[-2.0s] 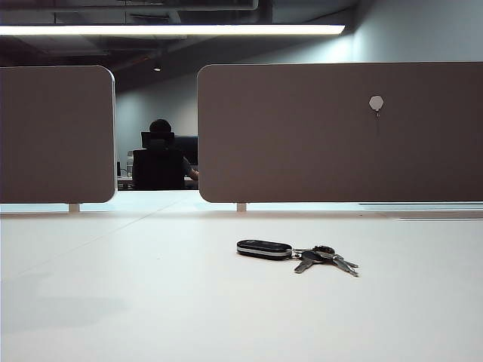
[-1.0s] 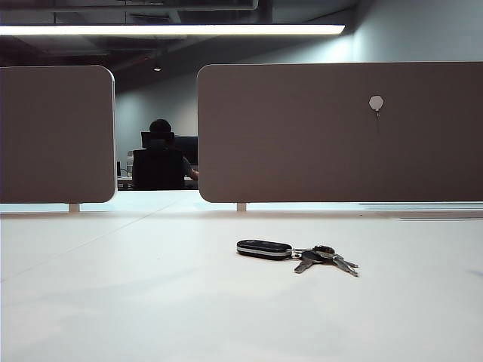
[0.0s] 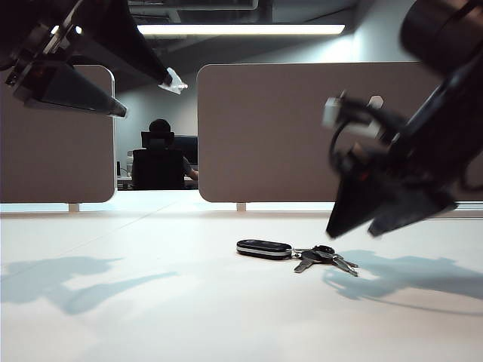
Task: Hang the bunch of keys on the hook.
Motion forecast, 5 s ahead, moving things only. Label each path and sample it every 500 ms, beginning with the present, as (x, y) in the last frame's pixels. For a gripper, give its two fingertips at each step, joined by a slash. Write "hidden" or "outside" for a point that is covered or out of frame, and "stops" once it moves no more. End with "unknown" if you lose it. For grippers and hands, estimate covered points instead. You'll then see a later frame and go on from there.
bunch of keys with black fob: (293, 255) (293, 255) (293, 255) (320, 254) (332, 253) (335, 253) (342, 253) (348, 251) (342, 223) (335, 243) (334, 246)
robot's left gripper: (130, 110)/(173, 80) (119, 131)/(163, 105) (113, 139)/(158, 116) (106, 150)/(151, 127) (106, 150)/(151, 127) (103, 154)/(149, 132) (91, 171)/(137, 149) (88, 175)/(134, 153) (87, 176)/(133, 154) (92, 166)/(138, 144) (104, 144)/(150, 121)
robot's right gripper: (329, 234)/(371, 232) (308, 217)/(342, 208) (298, 254)/(331, 237) (315, 254)/(316, 253) (322, 209)/(324, 208) (315, 160)/(346, 150) (337, 247)/(361, 231) (350, 247)/(352, 245) (333, 127)/(336, 126) (321, 34)/(324, 34) (306, 204)/(331, 195)

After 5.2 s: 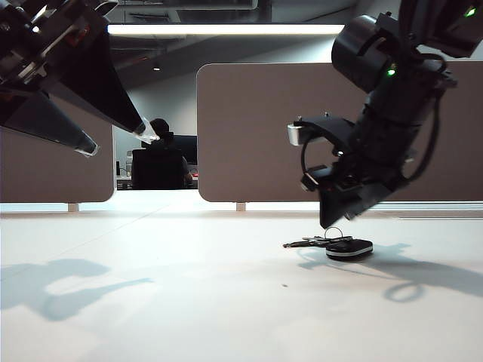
bunch of keys with black fob: (334, 246) (330, 249) (321, 220) (362, 131) (382, 102) (371, 116) (385, 130) (378, 145) (376, 149) stops
robot's left gripper: (98, 146)/(145, 128) (95, 147)/(143, 131) (94, 148)/(142, 132) (97, 144)/(145, 126) (156, 43)/(201, 10) (136, 60)/(186, 52) (115, 67)/(165, 64) (115, 78)/(165, 76) (114, 83)/(164, 82) (107, 50)/(146, 46) outside
robot's right gripper: (322, 226)/(347, 217) (326, 248)/(345, 240) (326, 229)/(330, 227) (328, 70)/(332, 70) (390, 45)/(394, 45) (376, 68)/(379, 68) (376, 107)/(378, 106) (376, 104)/(379, 104) (374, 111)/(382, 109) (384, 55)/(386, 55) (349, 23)/(351, 23)

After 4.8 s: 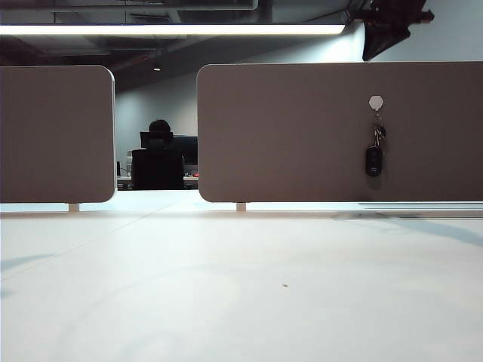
robot's left gripper: outside outside outside outside outside (7, 124)/(11, 122) (7, 184)/(11, 183) (7, 185)/(11, 183) outside outside outside
robot's right gripper: (361, 58)/(363, 58) outside outside outside outside (467, 79)/(470, 81) (475, 172)/(478, 173) (471, 169)/(474, 170) outside outside outside

